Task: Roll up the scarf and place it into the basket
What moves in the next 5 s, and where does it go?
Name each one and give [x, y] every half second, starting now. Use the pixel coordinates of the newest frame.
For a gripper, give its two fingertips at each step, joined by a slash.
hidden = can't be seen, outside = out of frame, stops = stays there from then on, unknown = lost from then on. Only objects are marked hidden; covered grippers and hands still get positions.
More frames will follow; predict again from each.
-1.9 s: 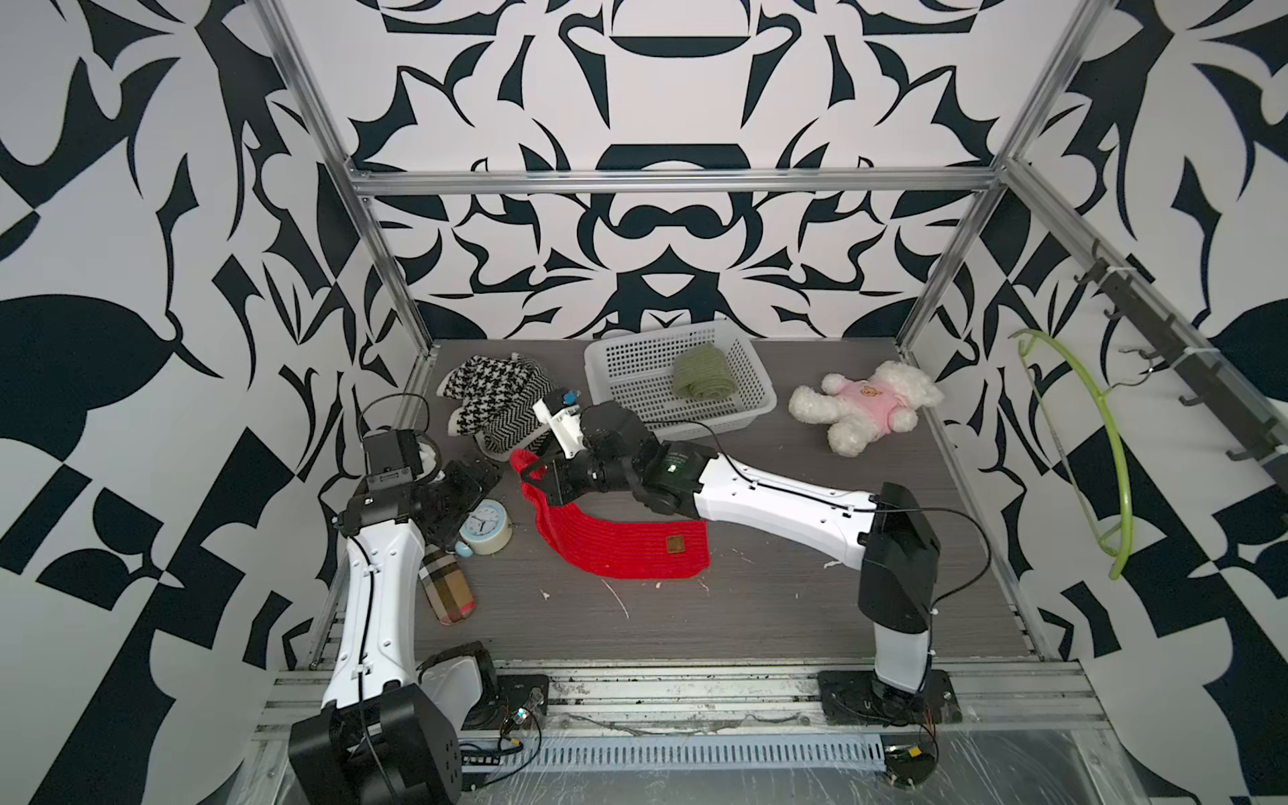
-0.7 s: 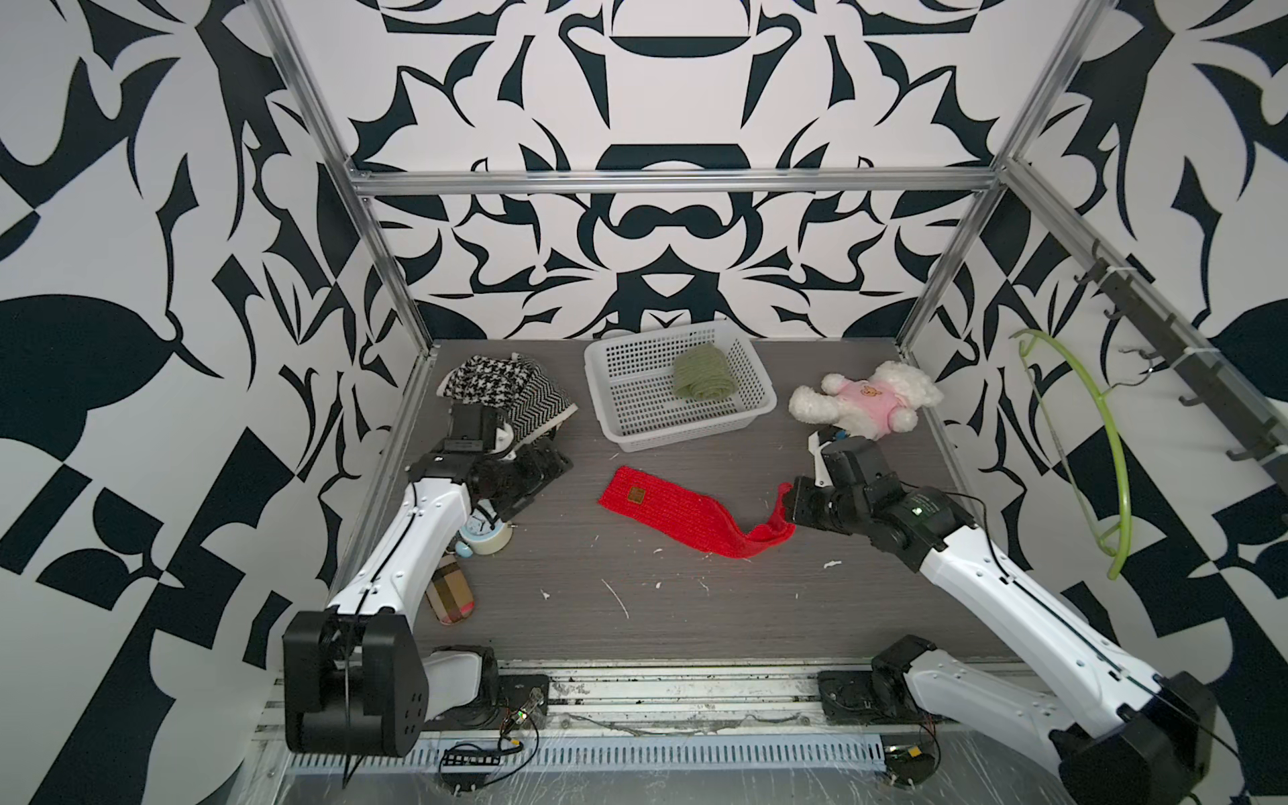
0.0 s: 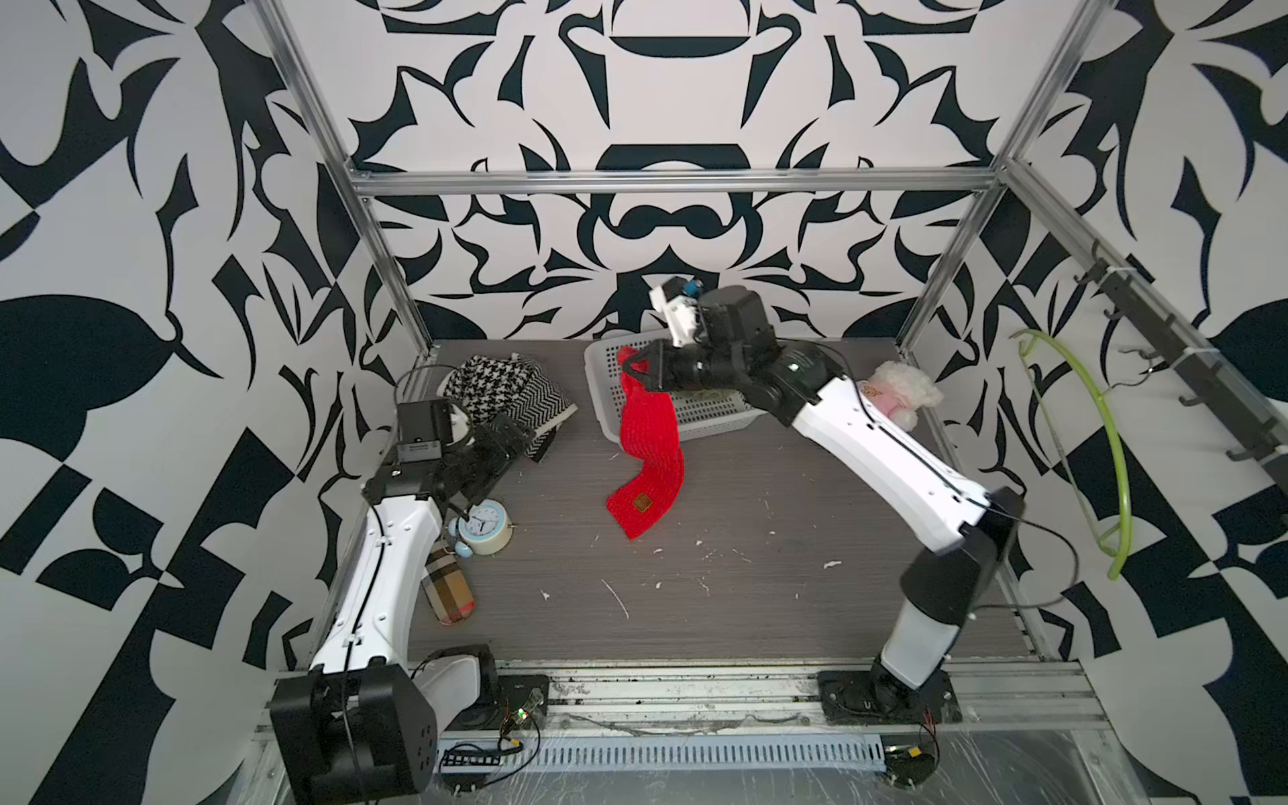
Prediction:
red knitted scarf: [650, 447] [577, 438] [661, 482] [745, 522] [731, 522] [709, 524] [708, 520] [749, 538] [730, 544] [686, 540] [686, 542]
robot's left gripper: [505, 471]/[536, 435] [495, 481]/[523, 442] [506, 482]/[534, 445] [550, 493]/[585, 463] [551, 490]/[586, 460] [551, 490]/[586, 461] [563, 493]/[598, 464] [684, 505]/[720, 489] [648, 512]/[685, 491] [572, 524]/[613, 497] [593, 528]/[634, 504]
robot's right gripper: [632, 376]/[632, 376] [567, 371]/[567, 371] [749, 364]/[749, 364] [837, 487]/[837, 487] [717, 481]/[717, 481] [666, 506]/[666, 506] [710, 468]/[710, 468] [871, 552]/[871, 552] [849, 547]/[849, 548] [813, 518]/[831, 525] [740, 546]/[745, 547]

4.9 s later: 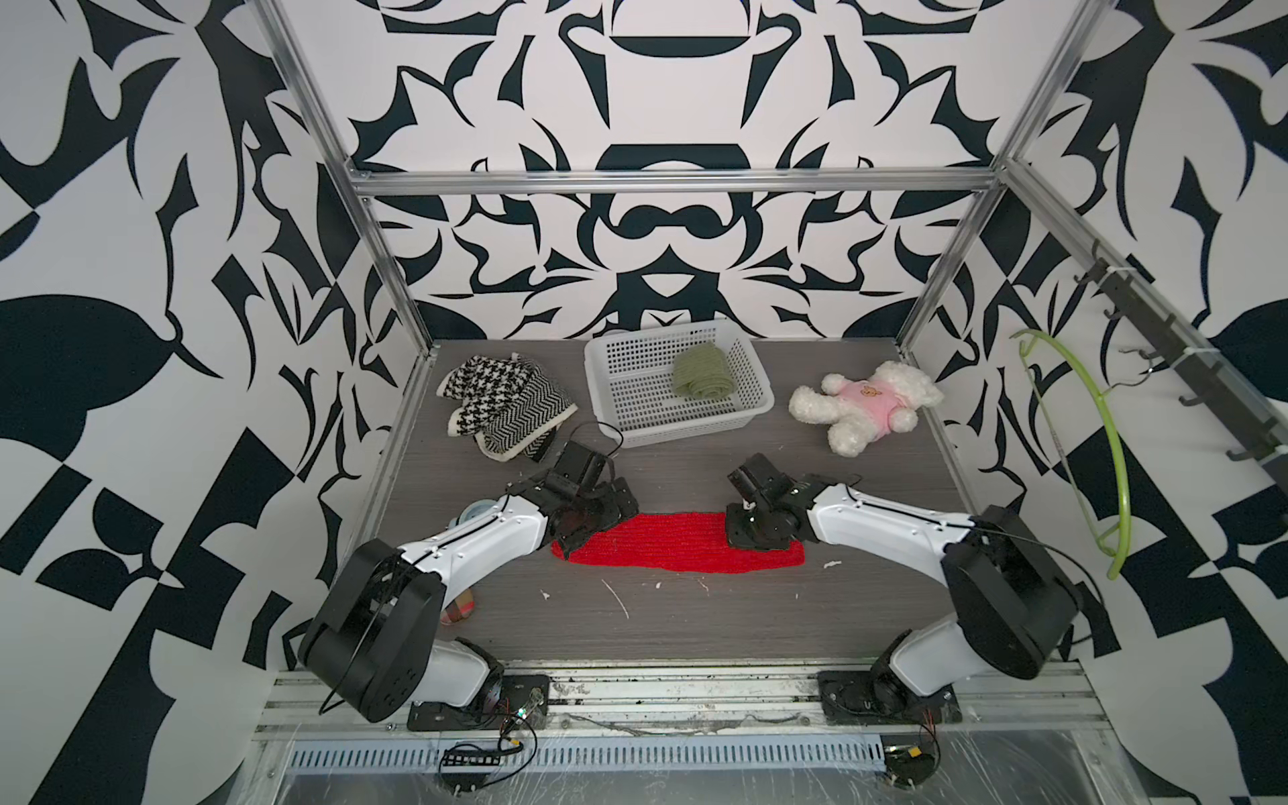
red knitted scarf: [678, 541] [719, 546] [727, 547] [727, 548] [723, 549] [682, 545] stops
robot's left gripper: [594, 527]/[635, 503] [583, 538]/[625, 514] [588, 530]/[630, 507] [588, 526]/[630, 504] [583, 515]/[625, 493] [551, 495]/[592, 471] [574, 516]/[614, 491] [631, 524]/[631, 524] [641, 514]/[641, 514] [620, 528]/[628, 524] [632, 492]/[632, 492]
robot's right gripper: [736, 537]/[741, 538] [786, 546]/[797, 549] [851, 543]/[876, 556] [832, 564]/[851, 576] [831, 535]/[831, 535] [673, 519]/[675, 519] [678, 513]/[709, 514] [730, 516]/[761, 520] [744, 523]/[776, 528] [730, 535]/[757, 536] [710, 543]/[710, 543]

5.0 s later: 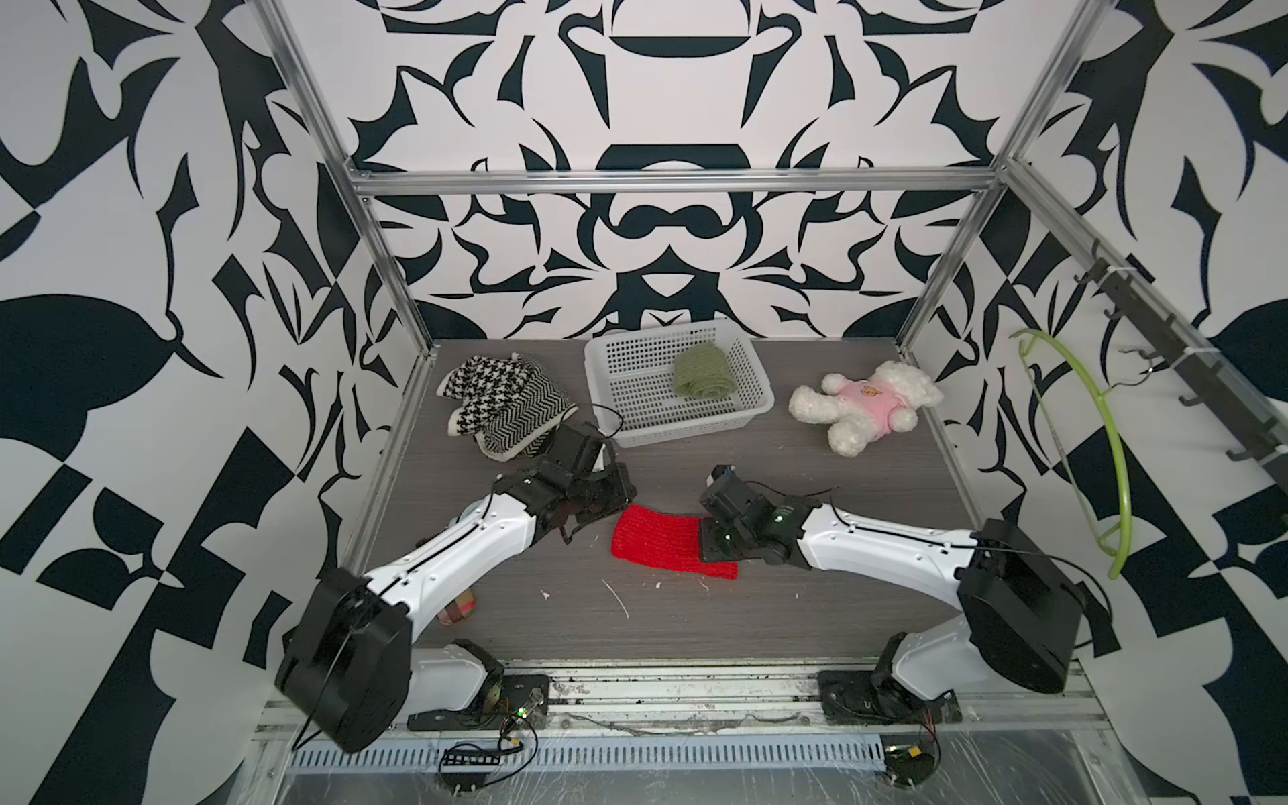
red knitted scarf: [674, 541] [675, 543] [678, 544] [681, 547] [688, 547] [688, 547] [688, 547] [714, 549] [712, 549] [686, 547] [666, 547]
robot's left gripper: [632, 492]/[632, 492] [632, 531]/[632, 531] [677, 532]/[677, 532] [692, 529]/[692, 529] [694, 528]/[694, 528] [698, 534]/[698, 534] [696, 542]/[696, 542] [713, 547]/[713, 547] [723, 561]/[723, 561] [709, 548]/[709, 548] [680, 536]/[680, 536]
robot's right gripper: [710, 543]/[710, 543] [714, 537]/[715, 537] [726, 538]/[726, 538] [737, 548]/[737, 548] [744, 565]/[754, 565] [747, 567]/[762, 569] [749, 571]/[749, 571] [776, 565]/[776, 565] [768, 555]/[768, 555] [728, 554]/[728, 554] [718, 553]/[718, 553]

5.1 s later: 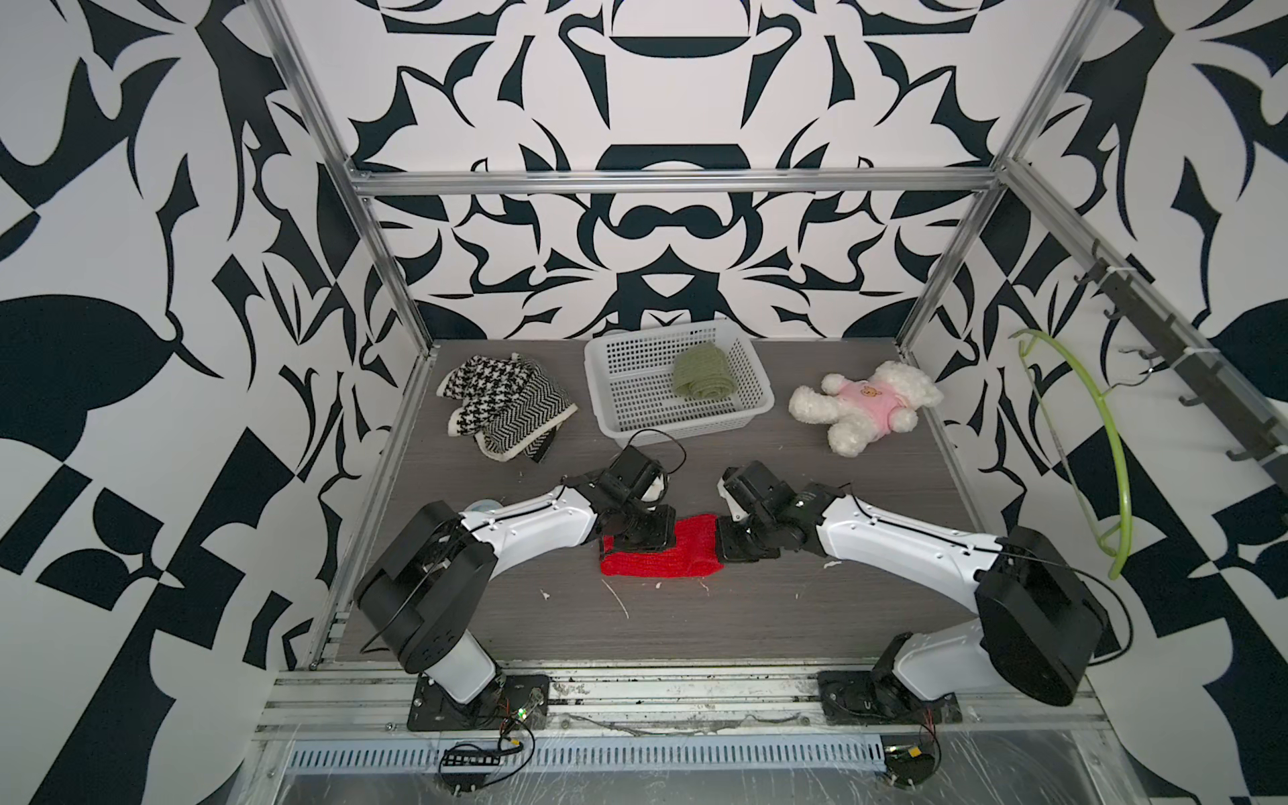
red knitted scarf: [662, 547] [658, 548] [650, 549] [644, 549] [642, 549] [642, 550] [641, 551] [640, 551] [630, 553] stops
robot's left gripper: [674, 540]/[674, 540] [660, 557]/[660, 557] [660, 556]/[660, 556] [650, 553]/[653, 553] [643, 535]/[661, 533] [656, 537]/[656, 537] [653, 541]/[653, 541] [648, 549]/[648, 549] [645, 549]/[645, 549] [636, 545]/[636, 545] [633, 545]/[633, 545]
robot's right gripper: [719, 553]/[719, 553] [715, 552]/[715, 552] [672, 559]/[672, 559] [663, 563]/[663, 563] [661, 562]/[661, 562] [667, 559]/[668, 559] [709, 550]/[732, 547] [677, 556]/[698, 555] [655, 557]/[672, 561] [633, 549]/[642, 555] [641, 557]/[642, 557]

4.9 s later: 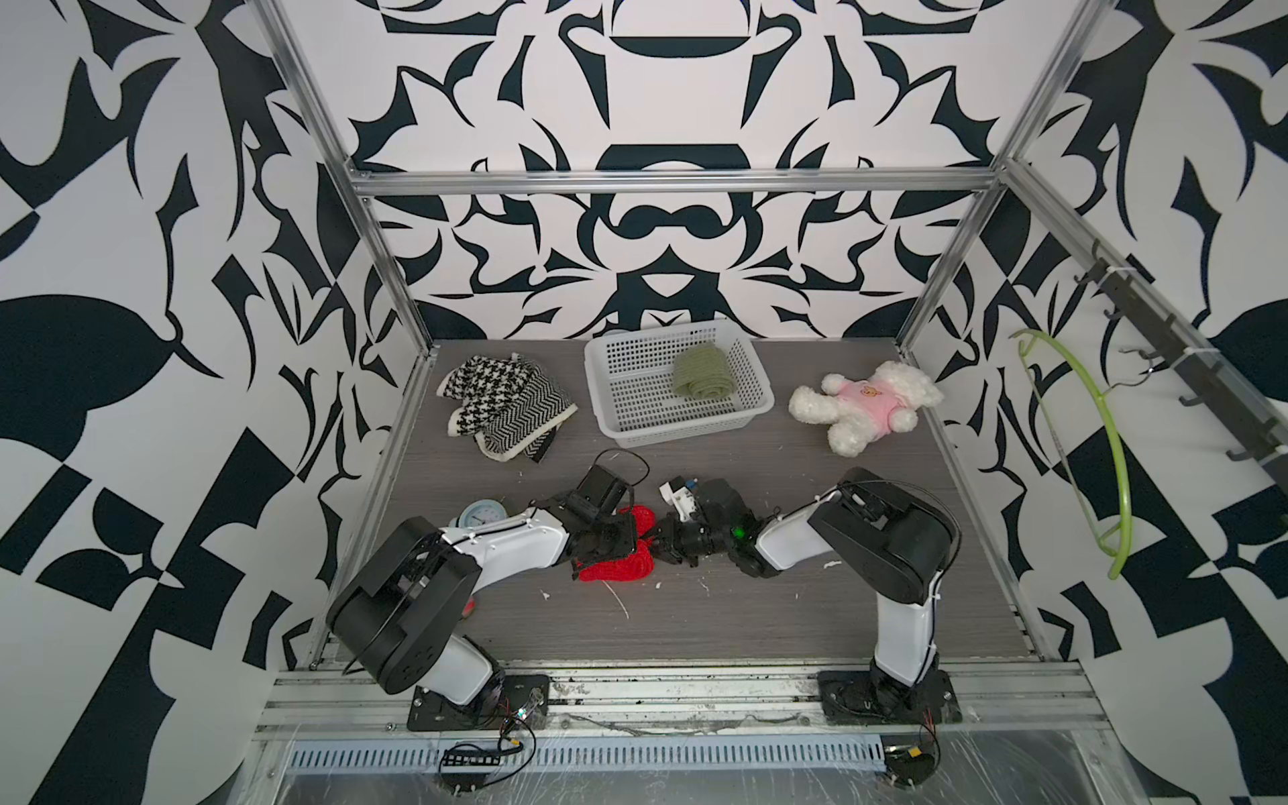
red knitted scarf: [620, 549] [639, 565] [677, 571] [691, 575] [696, 572] [697, 569] [693, 568] [690, 570] [683, 574] [677, 575] [698, 566]
robot's left gripper: [632, 543]/[632, 543] [634, 542]/[634, 542] [635, 532]/[647, 529] [669, 557]/[687, 554] [707, 566]/[709, 566] [687, 581]/[687, 581] [680, 582]/[680, 582] [680, 586]/[680, 586] [678, 588]/[678, 588] [645, 587]/[645, 587] [626, 587]/[647, 577]
robot's right gripper: [638, 551]/[639, 552] [659, 557]/[660, 557] [705, 576]/[706, 575] [711, 570]/[712, 570] [714, 571]/[716, 571] [710, 563]/[729, 564] [721, 549]/[751, 552] [696, 568]/[727, 571] [678, 573]/[689, 574] [678, 573]/[681, 573] [708, 560]/[712, 560]

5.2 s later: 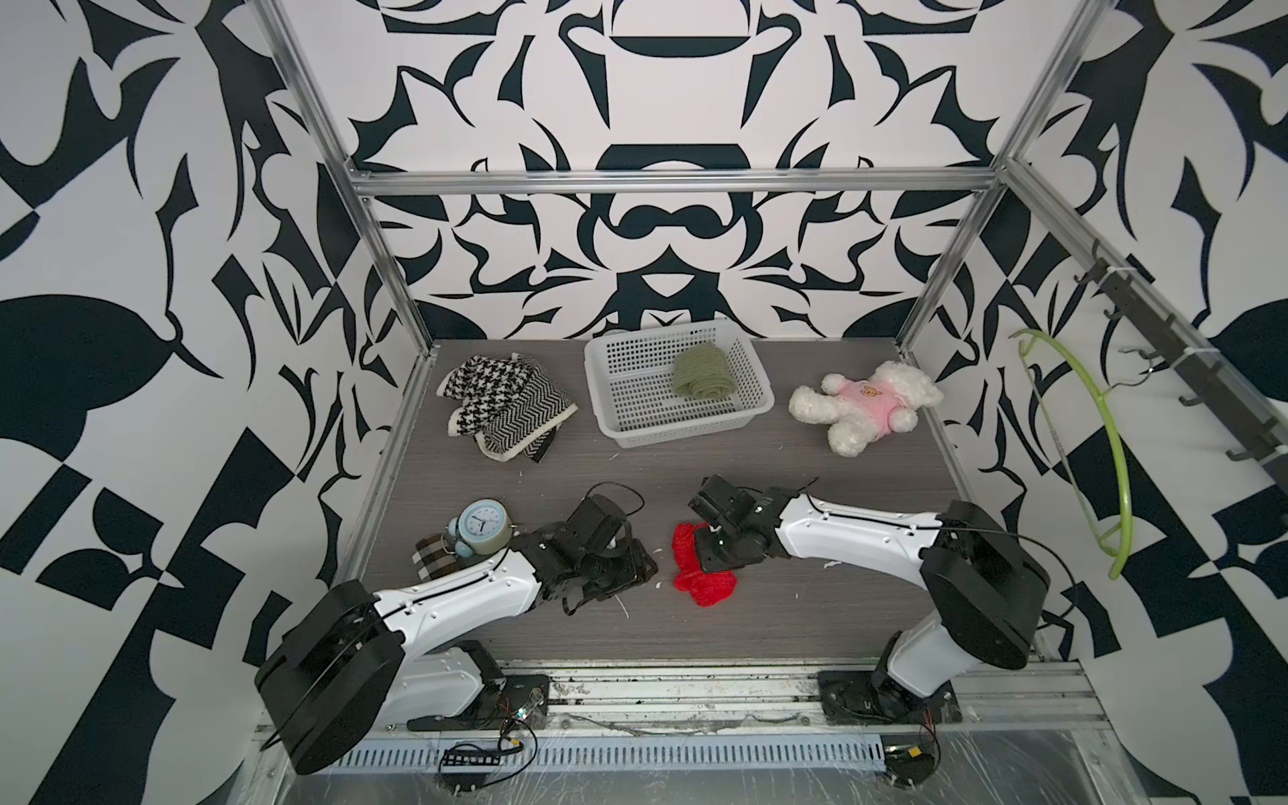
red knitted scarf: [702, 566] [702, 566] [700, 566] [698, 580] [688, 590] [689, 471] [689, 391] [677, 389] [673, 394] stops
olive green cloth: [702, 372] [702, 372] [702, 372] [702, 372] [702, 372] hidden hidden [714, 402] stops
robot's left gripper: [632, 577]/[655, 567] [660, 560]/[679, 551] [677, 549]/[677, 549] [682, 560]/[682, 560] [666, 567]/[666, 566] [578, 516]/[606, 501] stops
robot's right gripper: [711, 560]/[715, 559] [707, 562]/[711, 561] [703, 562]/[706, 562] [689, 582]/[719, 580] [684, 590]/[688, 590] [677, 489]/[682, 489] [685, 400]/[689, 400] [674, 401]/[678, 401] [664, 403]/[677, 403] [661, 380]/[688, 378] [667, 369]/[696, 365]

